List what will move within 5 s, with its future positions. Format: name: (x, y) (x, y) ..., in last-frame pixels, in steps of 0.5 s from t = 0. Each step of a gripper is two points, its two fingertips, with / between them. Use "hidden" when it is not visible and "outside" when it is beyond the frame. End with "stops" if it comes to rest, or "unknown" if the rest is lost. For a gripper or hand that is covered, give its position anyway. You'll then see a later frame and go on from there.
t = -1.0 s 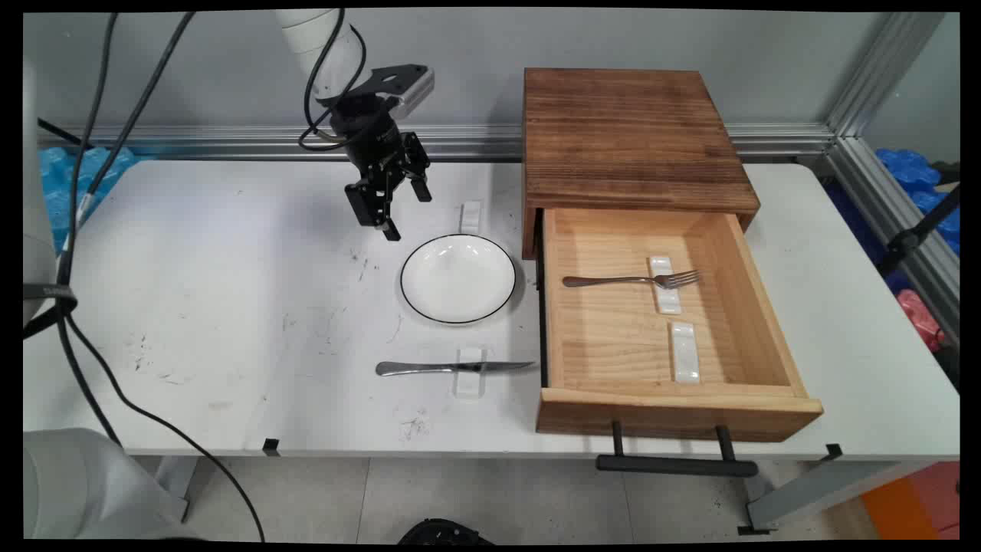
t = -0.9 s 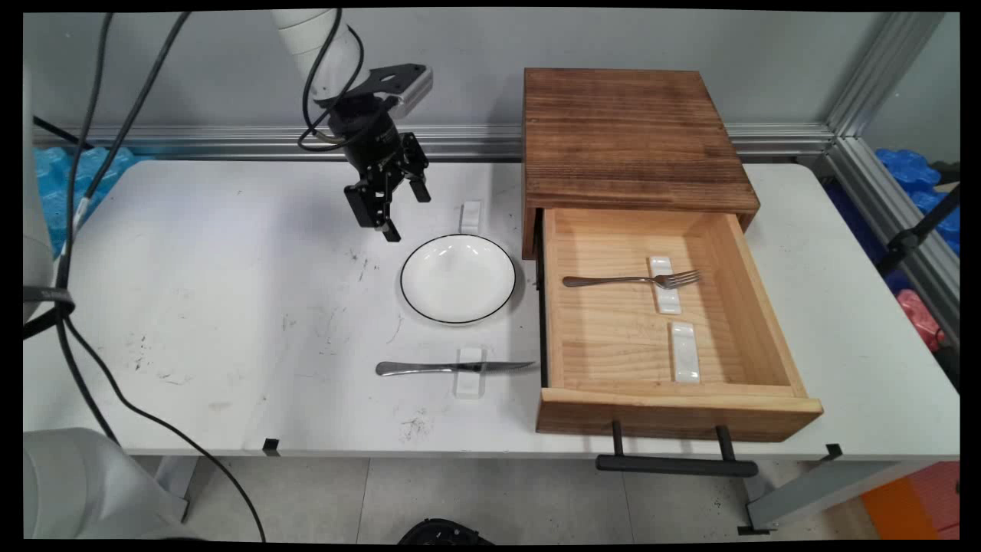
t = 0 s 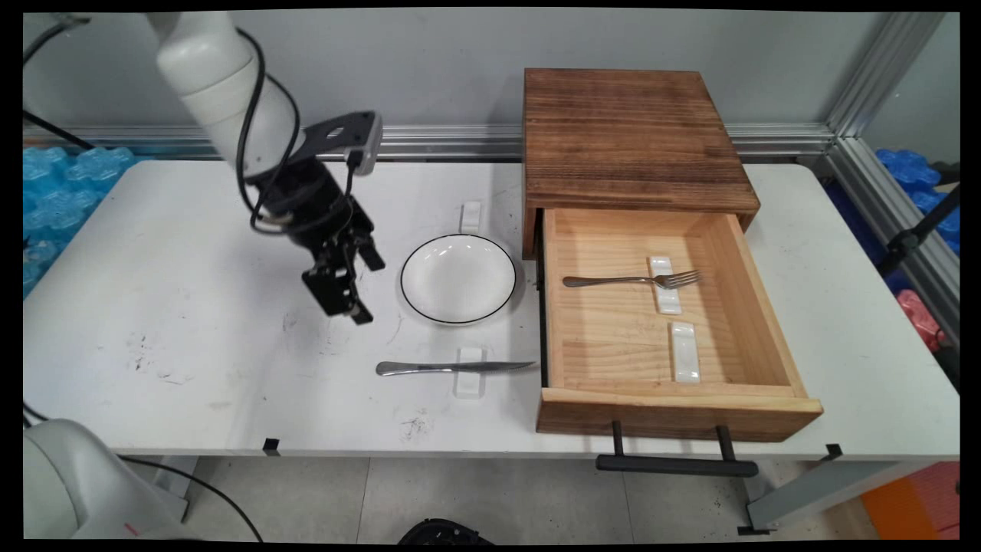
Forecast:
silver table knife: (455, 366) (455, 366) (455, 366) (455, 366) (455, 366) (455, 367) (455, 368) (455, 364) (439, 357) (405, 343) (458, 309)
black robot gripper: (365, 320)/(379, 267) (383, 358)/(390, 297) (406, 376)/(410, 315) (424, 387)/(426, 326) (433, 393)/(435, 332) (437, 396)/(440, 339) (437, 375)/(439, 360) (436, 369)/(438, 360) (422, 363)/(424, 354) (388, 349)/(390, 340) (440, 318)/(440, 307)

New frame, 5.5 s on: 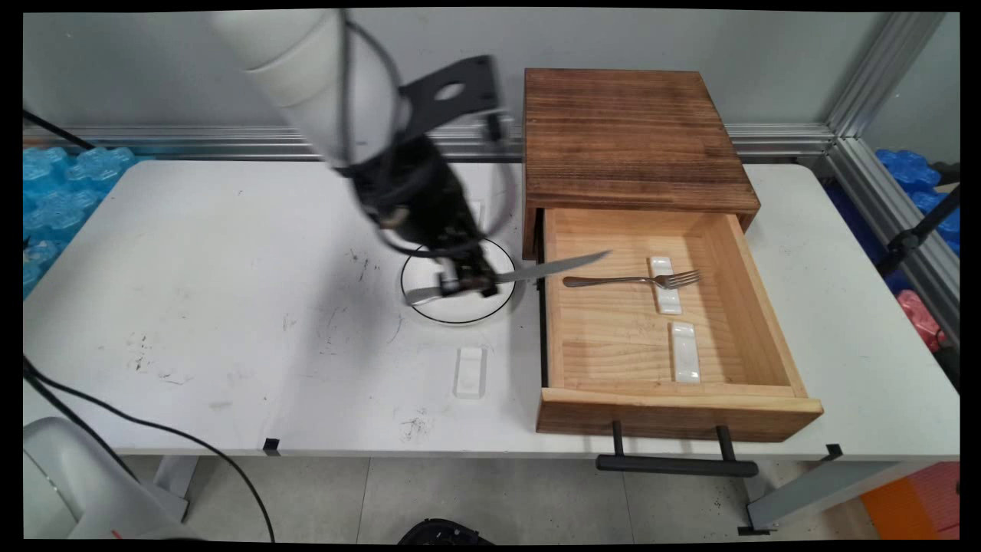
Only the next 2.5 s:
silver table knife: (507, 278) (613, 296) (659, 320) (664, 333) (662, 345) (654, 348)
black robot gripper: (489, 288)/(487, 276) (588, 308)/(586, 296) (641, 331)/(639, 319) (649, 342)/(647, 330) (650, 350)/(648, 340) (645, 354)/(644, 345)

